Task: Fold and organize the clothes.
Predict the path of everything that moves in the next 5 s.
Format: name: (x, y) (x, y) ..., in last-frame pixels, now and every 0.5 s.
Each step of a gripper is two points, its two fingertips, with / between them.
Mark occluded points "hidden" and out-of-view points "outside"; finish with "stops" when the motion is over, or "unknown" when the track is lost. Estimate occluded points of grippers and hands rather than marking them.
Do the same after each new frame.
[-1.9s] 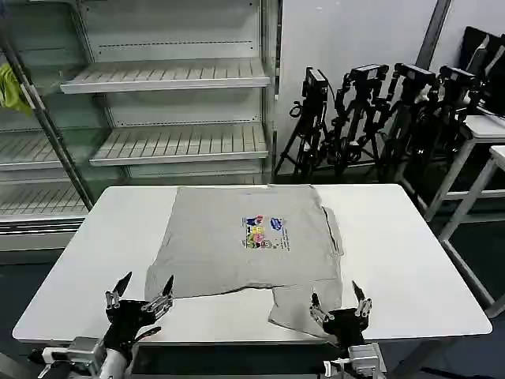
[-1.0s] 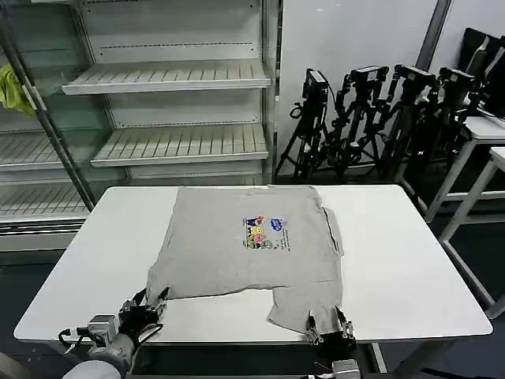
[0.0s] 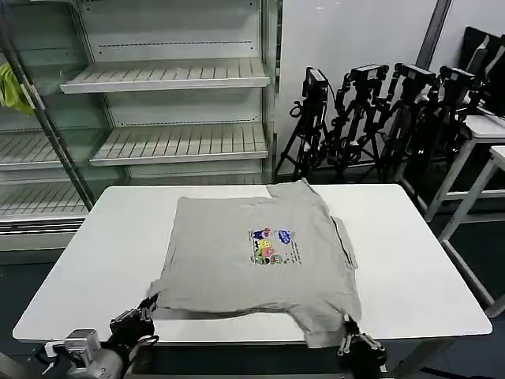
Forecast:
gray printed T-shirt: (263, 259) (262, 248) (262, 237) (262, 235) (262, 235) (262, 236) (263, 241) (269, 253) (276, 271) stops
robot's left gripper: (153, 293)/(156, 293) (155, 277)/(157, 277) (158, 257)/(161, 257) (152, 253)/(179, 252) (150, 262)/(177, 260) (166, 273)/(168, 272) (172, 278)/(174, 278) (173, 285)/(175, 285) (150, 303)/(182, 303) (139, 297)/(172, 298) (149, 257)/(179, 257)
robot's right gripper: (351, 307)/(351, 307) (355, 265)/(355, 265) (328, 238)/(328, 238) (303, 237)/(329, 230) (315, 251)/(342, 246) (330, 263)/(330, 263) (329, 272)/(329, 272) (338, 285)/(338, 285) (342, 294)/(374, 291) (353, 261)/(385, 259) (338, 218)/(367, 217)

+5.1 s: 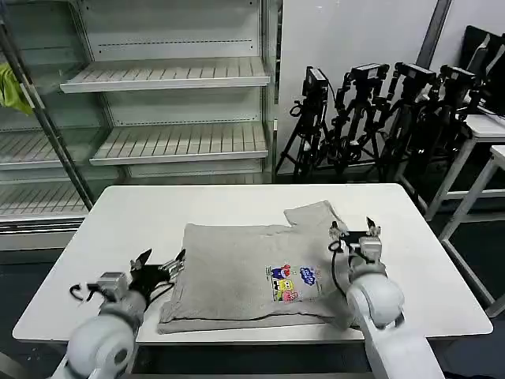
gray printed T-shirt: (274, 273) (274, 273) (274, 273) (272, 272) (268, 269) (268, 267) (269, 268) (272, 280) (272, 287) stops
robot's left gripper: (152, 249)/(181, 249) (169, 225)/(194, 225) (182, 222)/(206, 222) (194, 228)/(196, 228) (192, 231)/(193, 231) (189, 227)/(191, 227) (182, 228)/(184, 228) (183, 252)/(186, 253) (168, 266)/(197, 272) (166, 270)/(196, 275) (151, 286)/(181, 279)
robot's right gripper: (336, 213)/(363, 211) (329, 196)/(353, 194) (322, 203)/(344, 200) (330, 209)/(330, 209) (326, 208)/(326, 208) (329, 189)/(329, 189) (346, 189)/(346, 189) (360, 216)/(360, 216) (345, 251)/(374, 249) (355, 257)/(386, 256) (359, 265)/(392, 265)

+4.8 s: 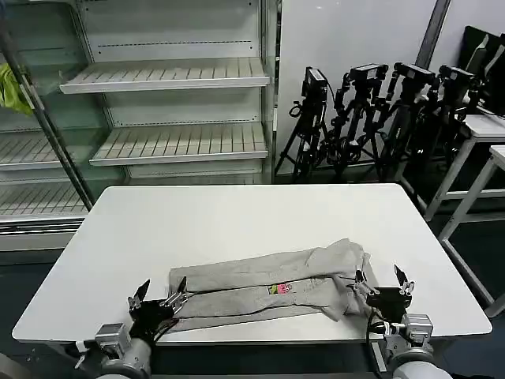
gray printed T-shirt: (272, 287) (272, 287) (268, 288) (264, 288) (251, 288) (227, 287) (209, 287) (220, 287) stops
robot's left gripper: (153, 275)/(184, 273) (161, 298)/(188, 288) (184, 294)/(187, 292) (186, 295)/(188, 294) (145, 289)/(148, 288) (79, 258)/(82, 256) (143, 252)/(144, 250) (205, 249)/(206, 247) (223, 264)/(236, 248) (198, 260)/(213, 245) (141, 272)/(162, 259)
robot's right gripper: (360, 262)/(392, 262) (360, 269)/(393, 269) (361, 272)/(394, 272) (361, 271)/(394, 272) (361, 267)/(394, 268) (358, 269)/(392, 270) (358, 274)/(391, 277) (358, 284)/(390, 290) (346, 287)/(377, 293) (338, 286)/(368, 291) (338, 287)/(368, 292)

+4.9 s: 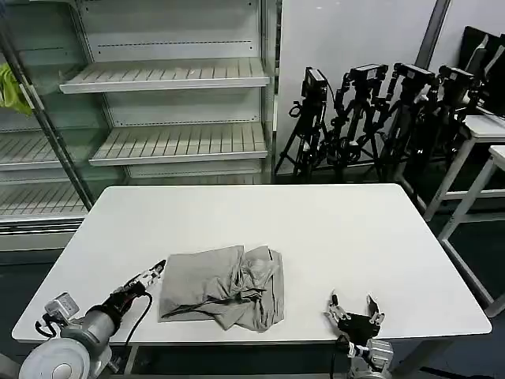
gray printed T-shirt: (223, 287) (223, 287) (228, 286) (236, 286) (202, 279) (126, 262) (117, 254) (157, 264) (196, 264) (220, 261) (227, 261)
robot's left gripper: (142, 270)/(163, 257) (162, 280)/(181, 269) (192, 277)/(195, 275) (195, 278)/(196, 277) (186, 273)/(188, 273) (88, 236)/(91, 236) (94, 227)/(97, 228) (178, 259)/(180, 260) (235, 252)/(237, 252) (259, 246)/(282, 245) (255, 227)/(278, 225)
robot's right gripper: (336, 287)/(366, 291) (345, 290)/(376, 295) (354, 293)/(386, 299) (357, 295)/(390, 301) (354, 293)/(386, 298) (337, 282)/(367, 286) (328, 280)/(357, 282) (339, 293)/(371, 296) (346, 301)/(378, 305) (352, 301)/(384, 304) (350, 290)/(383, 292)

